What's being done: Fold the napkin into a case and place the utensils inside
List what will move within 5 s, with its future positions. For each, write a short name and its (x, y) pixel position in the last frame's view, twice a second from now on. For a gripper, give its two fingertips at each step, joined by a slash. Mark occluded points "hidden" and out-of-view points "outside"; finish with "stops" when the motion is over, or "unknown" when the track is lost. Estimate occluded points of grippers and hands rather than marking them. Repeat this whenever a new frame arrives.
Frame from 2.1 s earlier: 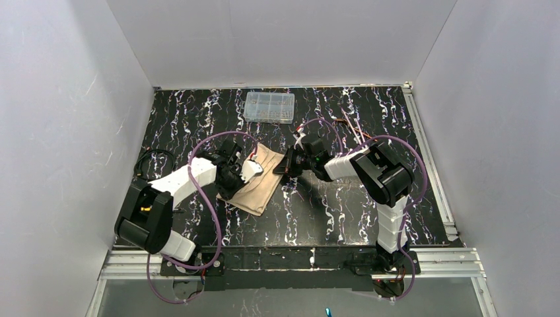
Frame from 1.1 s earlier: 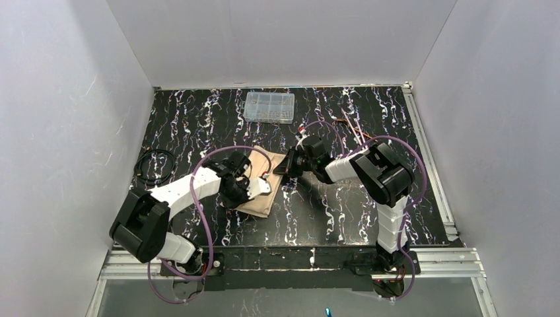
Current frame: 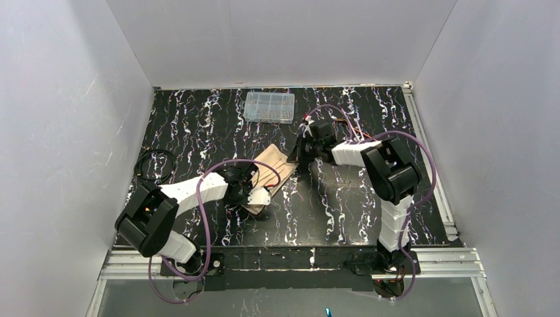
left gripper: (249, 207)/(243, 210) (250, 205)/(244, 209) (250, 205)/(244, 209) (249, 203)/(244, 207) (247, 193)/(242, 196) (243, 175)/(239, 177) (244, 183)/(239, 184) (244, 187)/(240, 188) (245, 187)/(240, 189) (243, 176)/(239, 178) (240, 176)/(236, 178)
right gripper: (288, 158)/(292, 163) (309, 176)/(312, 180) (280, 162)/(284, 166) (276, 165)/(280, 167) (278, 161)/(282, 164) (280, 151)/(285, 155) (262, 163)/(267, 167) (257, 169)/(262, 173) (249, 163)/(254, 167) (246, 164)/(251, 168) (244, 168)/(249, 172)

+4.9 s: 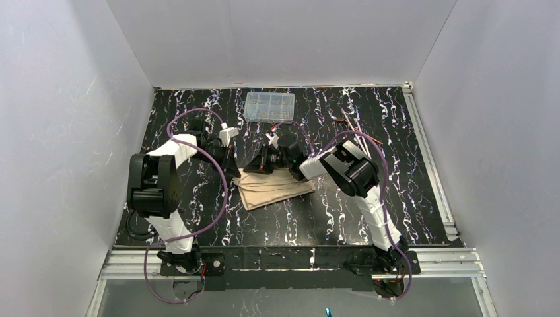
left gripper: (241, 175)/(236, 178) (235, 180)/(231, 183) (235, 180)/(231, 182) (230, 156)/(225, 158) (236, 172)/(232, 175) (238, 175)/(234, 178) (239, 174)/(236, 178) (241, 173)/(237, 177) (233, 192)/(220, 200) (231, 201)/(214, 210) (240, 205)/(227, 214)
right gripper: (244, 168)/(249, 172) (244, 167)/(249, 171) (279, 160)/(284, 164) (281, 151)/(285, 155) (263, 176)/(268, 180) (255, 179)/(261, 183) (254, 174)/(259, 178) (252, 168)/(257, 173) (258, 167)/(264, 171) stops

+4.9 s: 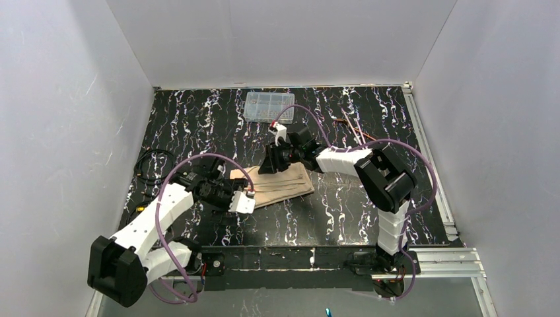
left gripper: (239, 205)/(226, 214) (248, 204)/(240, 213) (252, 202)/(244, 211) (254, 198)/(246, 209) (256, 194)/(248, 206) (257, 192)/(249, 205) (256, 191)/(249, 205) (255, 191)/(249, 206) (253, 199)/(248, 209) (253, 198)/(248, 207) (254, 193)/(249, 204)
right gripper: (259, 171)/(264, 173) (261, 164)/(266, 166) (259, 166)/(264, 169) (261, 170)/(266, 173) (263, 174)/(268, 177) (263, 176)/(269, 179) stops

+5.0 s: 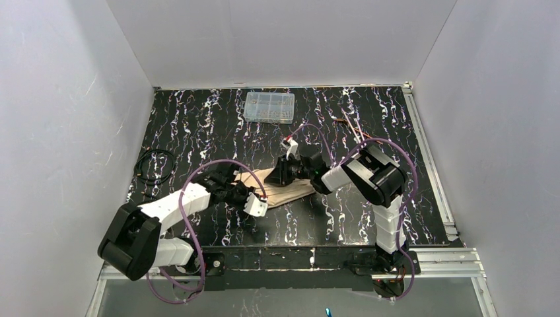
right gripper: (264, 180)/(270, 184) (267, 192)/(274, 197) (267, 206)/(276, 214) (262, 217)/(272, 228) (258, 221)/(267, 234) (261, 222)/(270, 235) (262, 222)/(271, 235) (260, 222)/(268, 233) (262, 219)/(271, 231) (265, 216)/(273, 229) (266, 214)/(274, 225)

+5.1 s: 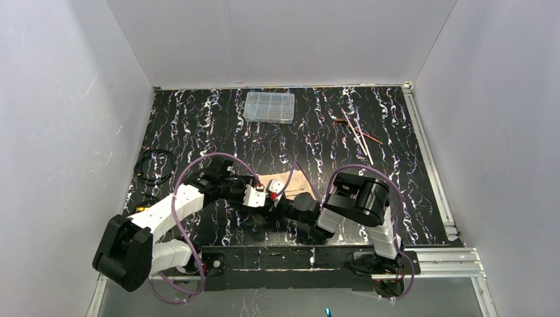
left gripper: (262, 194)/(256, 203) (263, 193)/(258, 202) (264, 193)/(259, 201) (265, 193)/(260, 201) (265, 194)/(260, 202) (265, 194)/(260, 202) (254, 190)/(248, 196) (244, 184)/(238, 191) (243, 180)/(235, 187) (245, 183)/(237, 189) (247, 183)/(240, 189)
right gripper: (266, 214)/(274, 224) (266, 212)/(273, 222) (266, 212)/(273, 222) (266, 211)/(273, 221) (265, 209)/(272, 218) (264, 207)/(271, 216) (257, 203)/(266, 211) (254, 200)/(262, 206) stops

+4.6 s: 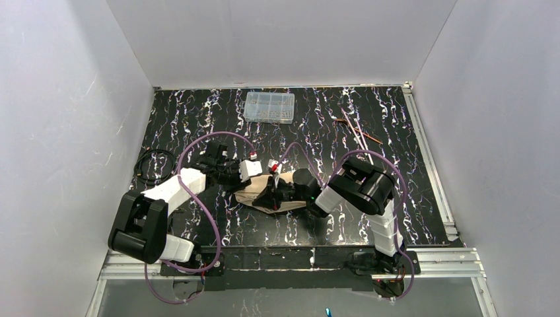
right gripper: (253, 202)/(260, 207) (252, 204)/(259, 207) (252, 203)/(259, 206) (251, 198)/(257, 202) (252, 190)/(258, 194) (250, 190)/(256, 193) (250, 190)/(256, 192) (249, 190)/(255, 192) (252, 189)/(258, 191) (259, 185)/(265, 188) (261, 185)/(268, 187)

